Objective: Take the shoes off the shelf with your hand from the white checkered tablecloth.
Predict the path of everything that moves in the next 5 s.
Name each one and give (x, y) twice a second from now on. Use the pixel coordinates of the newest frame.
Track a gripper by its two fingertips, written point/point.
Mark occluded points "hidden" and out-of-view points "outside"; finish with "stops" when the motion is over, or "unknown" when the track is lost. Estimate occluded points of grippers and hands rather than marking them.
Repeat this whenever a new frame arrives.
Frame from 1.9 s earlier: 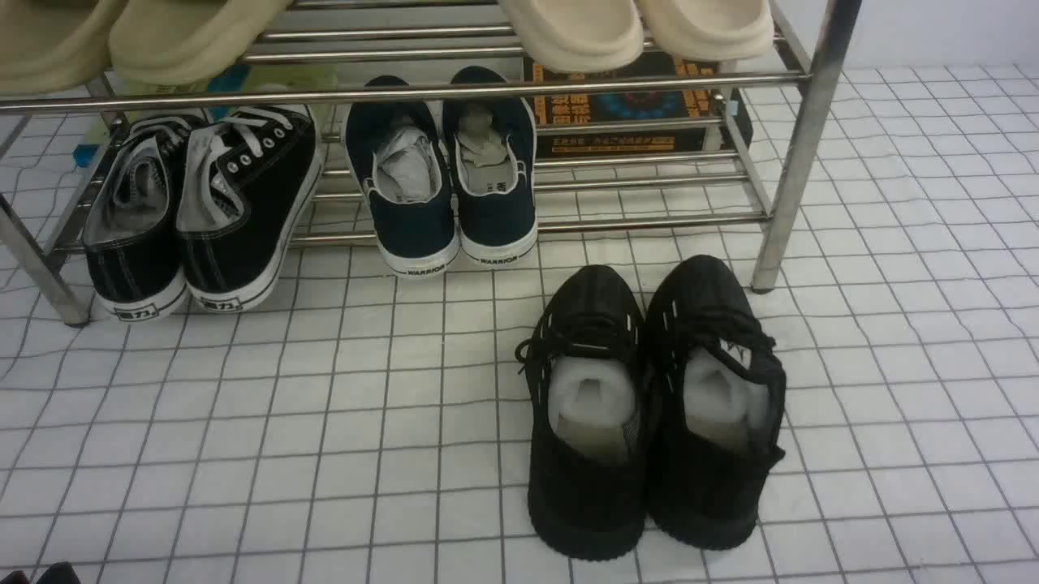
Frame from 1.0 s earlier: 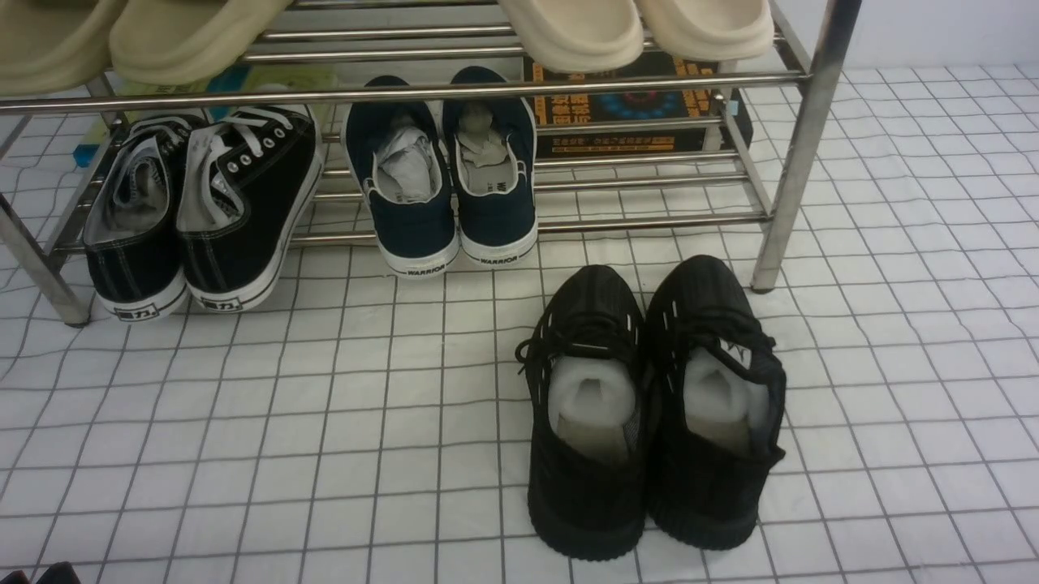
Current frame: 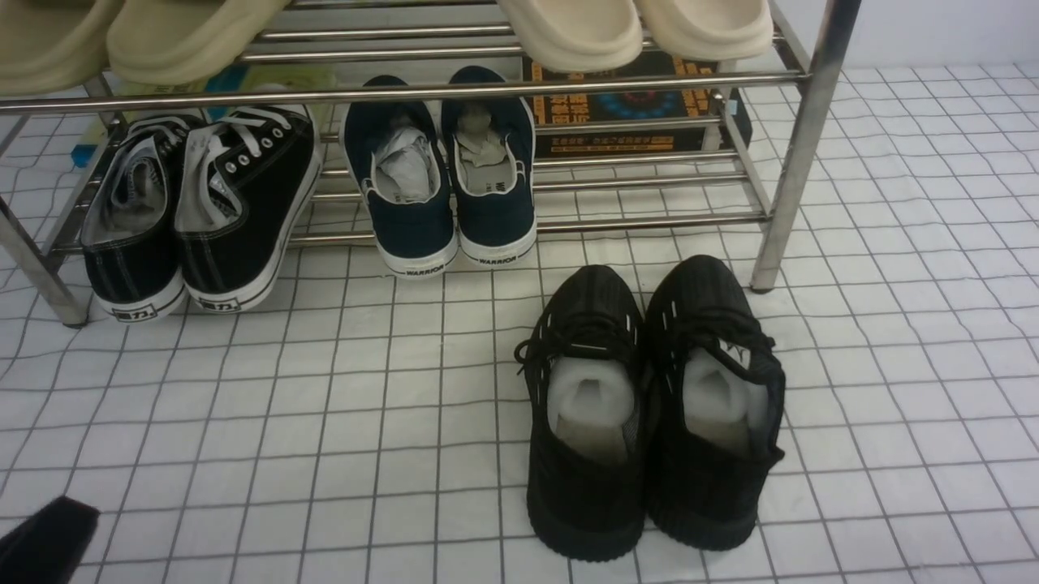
black canvas sneaker with white laces: (143, 214) (143, 214) (143, 214) (143, 214) (141, 216) (110, 240) (54, 339) (57, 421) (63, 443) stops
robot's left gripper: (71, 534)/(71, 528) outside (54, 391)/(55, 391) (63, 237)/(69, 233) (80, 258)/(127, 221) (120, 280)/(123, 278) outside outside outside (116, 243)/(116, 243) (176, 195)/(208, 182)

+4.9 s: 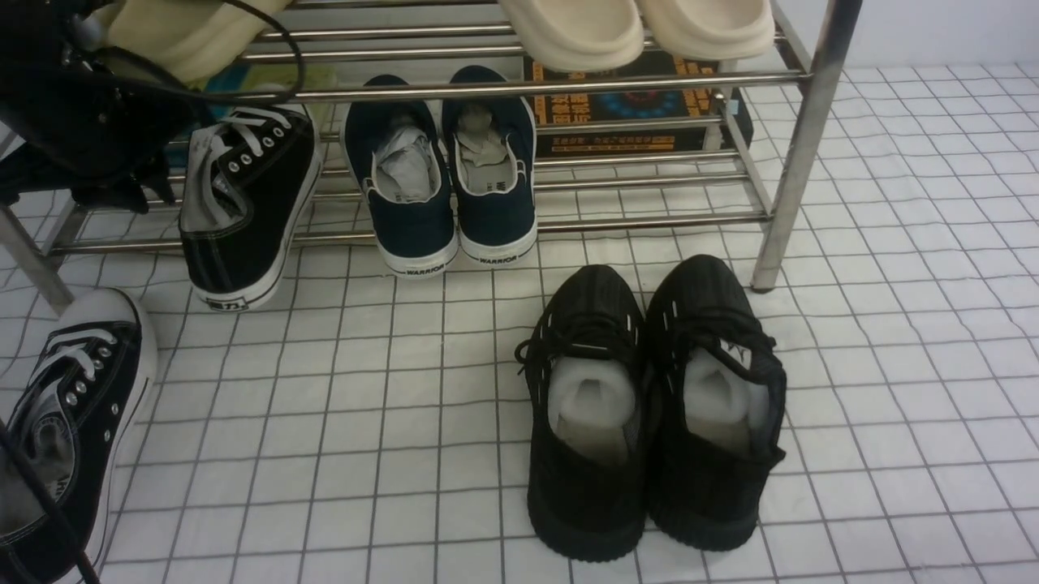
black canvas sneaker with white laces: (248, 204) (251, 204) (235, 213) (169, 261) (173, 352) (190, 433) (185, 440) stops
khaki slipper: (190, 24) (194, 28) (231, 16) (313, 48) (390, 64) (448, 71) stops
robot's left gripper: (173, 191)/(193, 184) (203, 225)/(237, 210) (209, 225)/(213, 223) (131, 233)/(135, 232) (138, 395)/(143, 393) (148, 451)/(154, 450) (75, 363)/(129, 354) (57, 448)/(58, 448) (85, 553)/(85, 553) (45, 550)/(48, 550) outside

